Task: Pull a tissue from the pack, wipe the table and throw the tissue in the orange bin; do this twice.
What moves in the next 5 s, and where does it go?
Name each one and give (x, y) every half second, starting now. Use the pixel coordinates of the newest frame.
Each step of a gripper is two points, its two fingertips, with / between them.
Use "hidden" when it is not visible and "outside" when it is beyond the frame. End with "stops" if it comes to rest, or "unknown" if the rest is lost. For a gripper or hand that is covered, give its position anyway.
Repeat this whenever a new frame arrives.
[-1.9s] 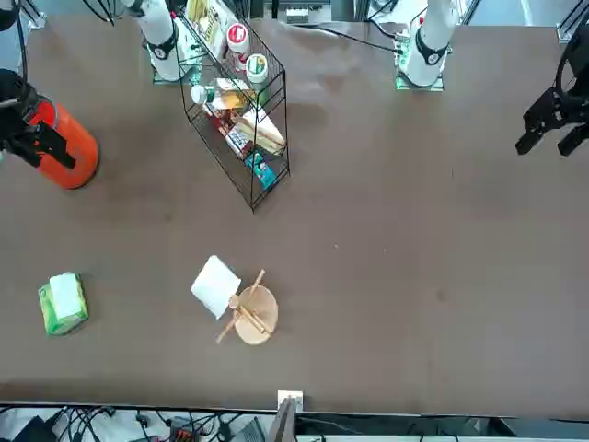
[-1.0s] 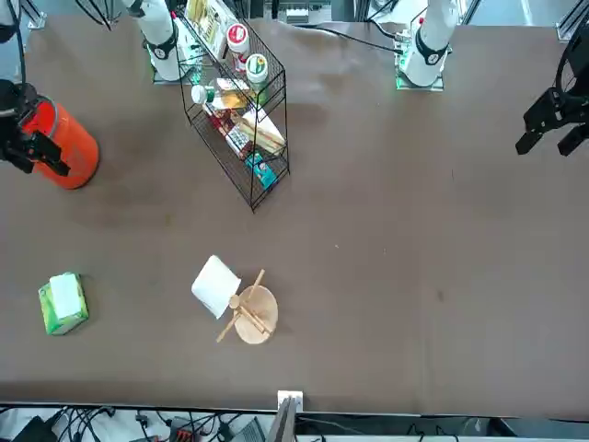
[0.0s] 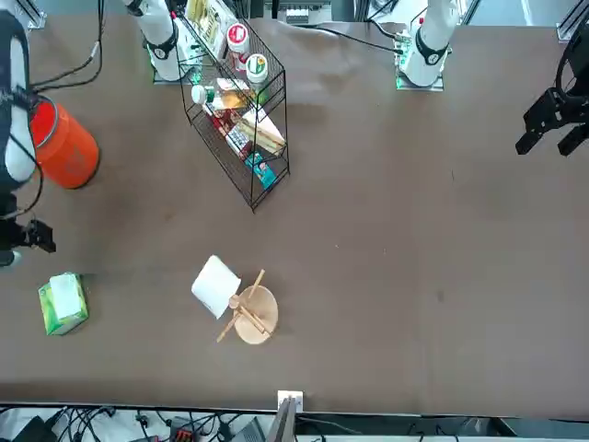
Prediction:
white tissue: (64, 296) (64, 296) (64, 296) (64, 296) (64, 296) (64, 296) (58, 299) (46, 296) (61, 268) (107, 233) (133, 220)
left gripper: (54, 250)/(28, 245) (60, 262)/(36, 262) (66, 274)/(44, 278) (70, 283)/(51, 291) (68, 286)/(53, 293) (65, 289)/(55, 295) (56, 292)/(51, 296) (41, 285)/(37, 288) (61, 253)/(59, 257) (108, 222)/(107, 226) (134, 211)/(133, 214)

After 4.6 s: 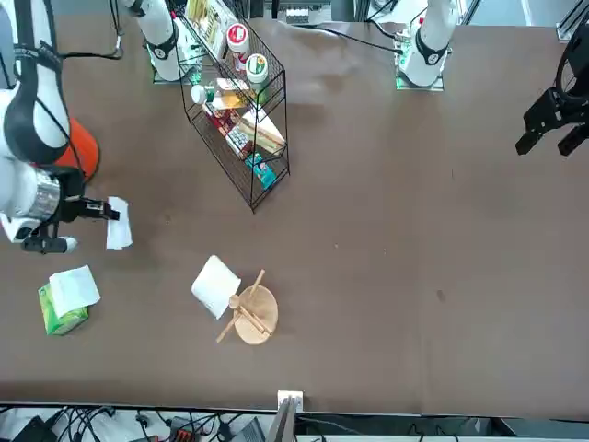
white tissue: (119, 224) (137, 219) (156, 213) (165, 210) (157, 210) (160, 210) (164, 212) (167, 212) (167, 212) (166, 213) (157, 209)
left gripper: (120, 215)/(119, 218) (138, 210)/(137, 213) (157, 205)/(156, 208) (165, 202)/(164, 205) (151, 201)/(150, 204) (157, 203)/(156, 205) (167, 206)/(166, 209) (172, 207)/(171, 210) (174, 207)/(172, 210) (173, 211)/(171, 214) (159, 205)/(158, 208)

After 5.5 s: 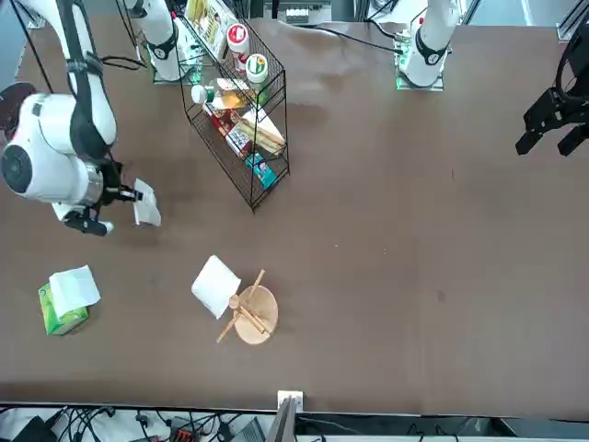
white tissue: (145, 203) (110, 169) (64, 141) (37, 128) (31, 125) hidden hidden hidden hidden hidden hidden
left gripper: (143, 195)/(142, 198) (104, 163)/(104, 167) (59, 134)/(58, 138) (32, 120)/(31, 124) (25, 119)/(24, 122) (29, 126)/(25, 131) (37, 129)/(26, 137) (40, 130)/(26, 138) (38, 132)/(25, 140) (34, 157)/(18, 164) (49, 212)/(33, 219)

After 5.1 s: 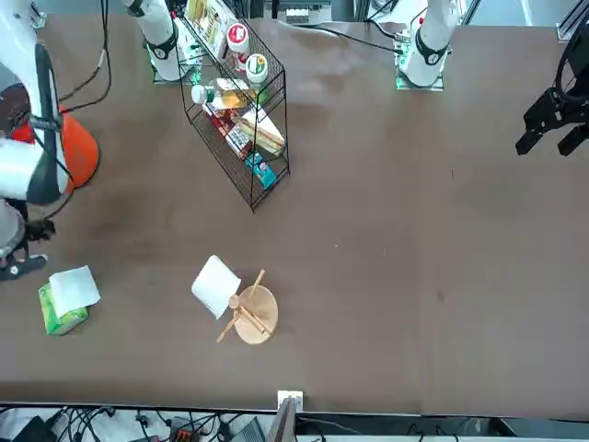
white tissue: (74, 290) (74, 290) (74, 290) (73, 290) (69, 290) (58, 292) (47, 293) (41, 289) (50, 270) (59, 251) (92, 237)
left gripper: (55, 227)/(39, 235) (70, 252)/(53, 260) (80, 271)/(65, 279) (75, 272)/(69, 276) (68, 271)/(66, 274) (59, 270)/(56, 273) (49, 269)/(46, 272) (43, 263)/(40, 266) (47, 245)/(44, 247) (51, 227)/(48, 228) (94, 213)/(93, 216)

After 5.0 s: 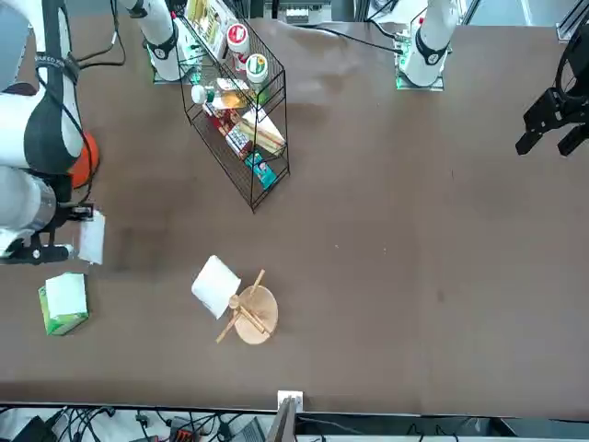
white tissue: (92, 237) (127, 229) (156, 228) (164, 221) (167, 219) stops
left gripper: (94, 213)/(93, 216) (124, 213)/(123, 216) (156, 215)/(156, 218) (162, 207)/(160, 210) (166, 205)/(164, 209) (168, 211)/(166, 215) (174, 215)/(172, 219) (180, 219)/(178, 223) (181, 221)/(179, 224) (177, 220)/(175, 223) (173, 219)/(171, 222)

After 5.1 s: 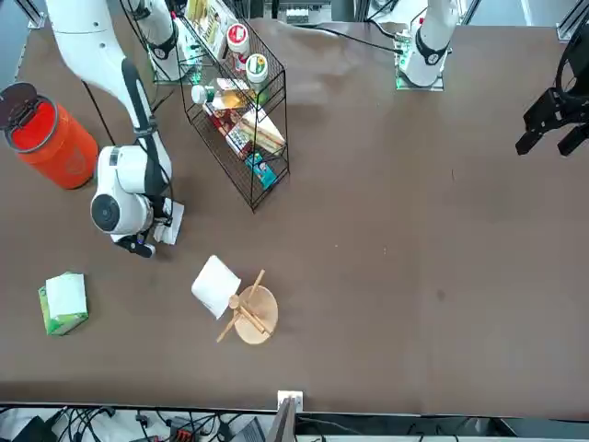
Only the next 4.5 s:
white tissue: (168, 222) (174, 222) (165, 217) (137, 199) (92, 169) (68, 150) (51, 134) (34, 119) stops
left gripper: (172, 218)/(170, 222) (176, 218)/(174, 222) (164, 212)/(162, 216) (137, 195)/(135, 198) (91, 165)/(90, 169) (67, 149)/(65, 153) (51, 138)/(49, 142) (34, 127)/(33, 131) (35, 125)/(28, 130) (40, 125)/(27, 132)

